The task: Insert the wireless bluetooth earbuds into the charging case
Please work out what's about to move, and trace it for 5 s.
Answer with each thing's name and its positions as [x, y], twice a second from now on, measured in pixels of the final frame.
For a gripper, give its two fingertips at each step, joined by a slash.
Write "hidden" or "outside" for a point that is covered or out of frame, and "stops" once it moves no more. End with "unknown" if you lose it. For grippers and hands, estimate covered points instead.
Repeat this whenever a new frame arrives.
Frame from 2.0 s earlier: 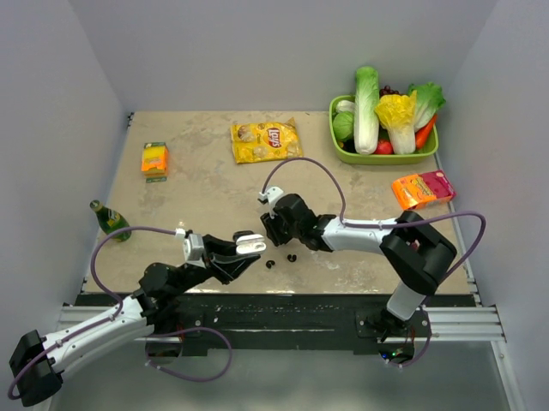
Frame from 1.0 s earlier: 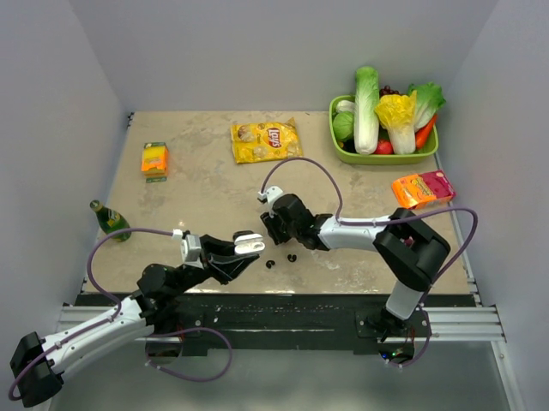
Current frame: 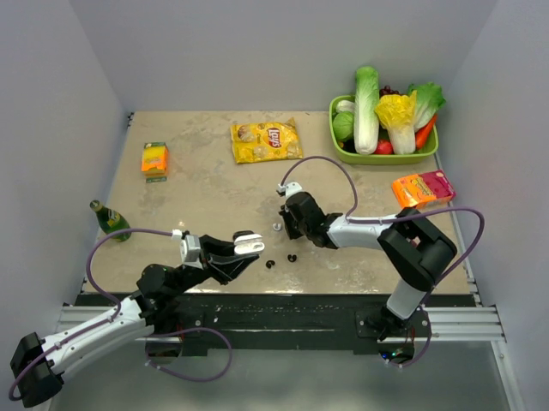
white earbud: [277, 226] [277, 226] [277, 226] [274, 226] [273, 226] hidden hidden hidden hidden hidden [283, 203]
robot's right gripper: [286, 226]/[286, 226] [280, 231]/[280, 231] [284, 227]/[284, 227] [281, 227]/[281, 227] [276, 227]/[279, 226] [265, 229]/[273, 224] [264, 229]/[271, 224] [267, 226]/[274, 221] [272, 223]/[277, 220] [278, 220]/[278, 220] [286, 200]/[286, 200]

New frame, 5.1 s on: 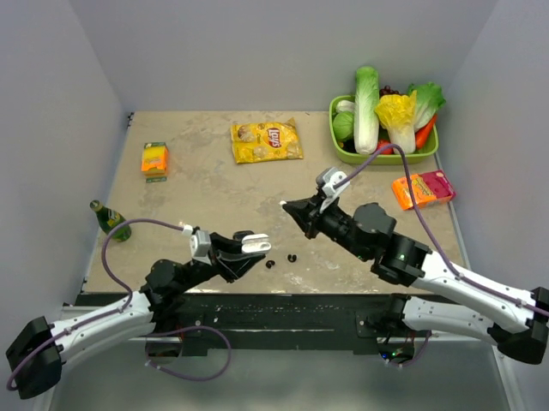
white charging case: [256, 244] [266, 255] [272, 264] [275, 270] [275, 270] [275, 266] [274, 263] [274, 262] [273, 251] [271, 213] [270, 192]
white earbud: [283, 203] [277, 251] [274, 264] [272, 268] [270, 269] hidden hidden hidden hidden hidden hidden
robot's left gripper: [261, 246]/[264, 253] [271, 259]/[273, 267] [281, 268]/[281, 276] [282, 272]/[282, 281] [282, 272]/[282, 281] [282, 268]/[282, 277] [281, 265]/[282, 274] [280, 261]/[281, 270] [277, 251]/[280, 259] [278, 196]/[284, 197] [273, 195]/[279, 196]
robot's right gripper: [285, 203]/[285, 203] [278, 254]/[278, 254] [273, 270]/[273, 270] [273, 267]/[273, 267] [270, 268]/[270, 268] [270, 269]/[273, 256] [288, 224]/[288, 224] [279, 242]/[279, 242] [291, 236]/[293, 234] [293, 238]/[299, 234] [292, 239]/[300, 234]

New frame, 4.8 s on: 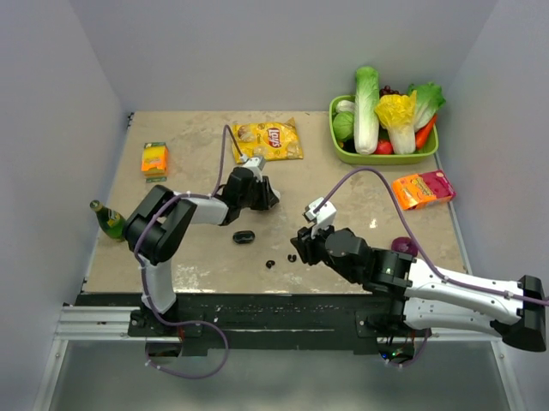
robot's left gripper: [271, 200]/[278, 200] [266, 191]/[277, 192] [234, 185]/[259, 183] [210, 218]/[231, 209] [220, 238]/[238, 232] [221, 241]/[231, 238] [226, 245]/[237, 243] [229, 248]/[230, 248] [217, 244]/[240, 242] [222, 249]/[250, 245] [234, 244]/[262, 240]
robot's right gripper: [291, 239]/[299, 233] [292, 240]/[300, 234] [294, 240]/[303, 234] [288, 245]/[312, 233] [291, 245]/[294, 244] [283, 253]/[283, 253] [278, 253]/[278, 253] [283, 244]/[283, 244] [290, 246]/[291, 246] [289, 248]/[297, 243] [291, 248]/[302, 241]

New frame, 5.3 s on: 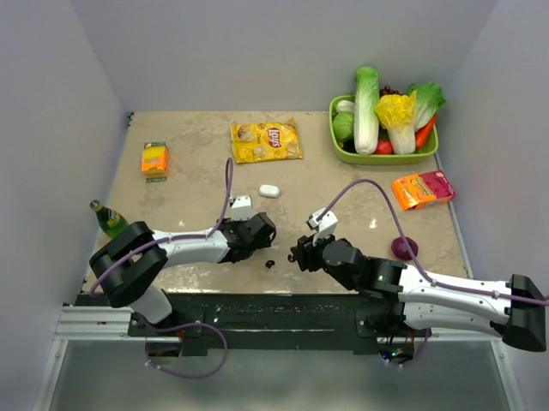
black charging case: hidden hidden hidden hidden hidden [254, 227] [263, 234] [267, 239] stops
robot's left gripper: [233, 240]/[261, 236] [231, 239]/[259, 238] [234, 237]/[260, 239] [237, 236]/[258, 238] [236, 233]/[257, 236] [244, 223]/[262, 234] [262, 230]/[276, 249] stops
robot's right gripper: [292, 248]/[303, 241] [292, 248]/[304, 240] [294, 248]/[306, 240] [294, 248]/[307, 241] [294, 243]/[307, 236] [283, 235]/[303, 223] [276, 239]/[297, 224] [268, 247]/[288, 232] [270, 244]/[290, 231] [274, 239]/[294, 227] [280, 235]/[298, 224]

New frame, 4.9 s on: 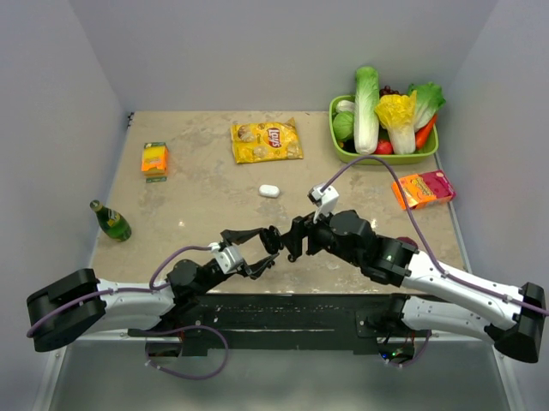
black charging case: [271, 240] [271, 240] [270, 239] [270, 239] [271, 239] [273, 238] [276, 225] [275, 237] [280, 252] [282, 260] [282, 261]
robot's left gripper: [265, 229]/[278, 252] [264, 229]/[278, 251] [264, 229]/[278, 251] [264, 229]/[278, 250] [265, 229]/[279, 251] [260, 224]/[280, 251] [251, 222]/[274, 242] [264, 235]/[278, 260] [281, 258]/[284, 281] [286, 260]/[287, 280] [287, 262]/[286, 281]
robot's right gripper: [280, 236]/[299, 225] [276, 231]/[289, 224] [272, 234]/[281, 229] [273, 234]/[278, 231] [277, 234]/[279, 233] [278, 233]/[280, 232] [285, 221]/[287, 220] [286, 233]/[288, 230] [287, 246]/[288, 243] [284, 254]/[285, 251] [283, 254]/[284, 251]

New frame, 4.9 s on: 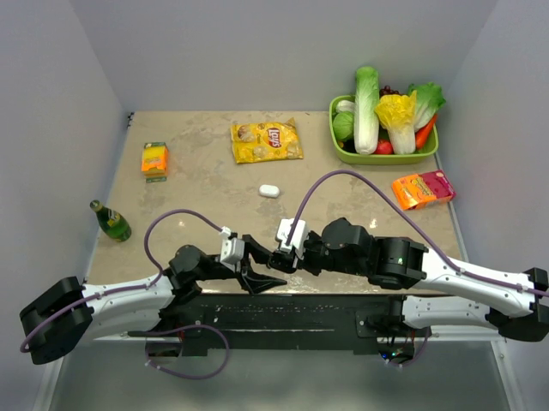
black charging case: [282, 261] [282, 263] [281, 265] [282, 265] [278, 262] [264, 253] [252, 247] stops
robot's left gripper: [287, 261]/[286, 281] [287, 262]/[287, 279] [287, 264]/[286, 275] [287, 264]/[287, 274] [284, 263]/[285, 272] [264, 249]/[267, 258] [259, 247]/[261, 256] stops
robot's right gripper: [283, 254]/[284, 251] [282, 256]/[283, 253] [282, 258]/[283, 255] [282, 257]/[283, 254] [280, 252]/[292, 227] [292, 253]/[304, 245] [280, 268]/[287, 262] [287, 248]/[291, 245] [297, 251]/[297, 251] [298, 258]/[298, 258] [293, 259]/[293, 259]

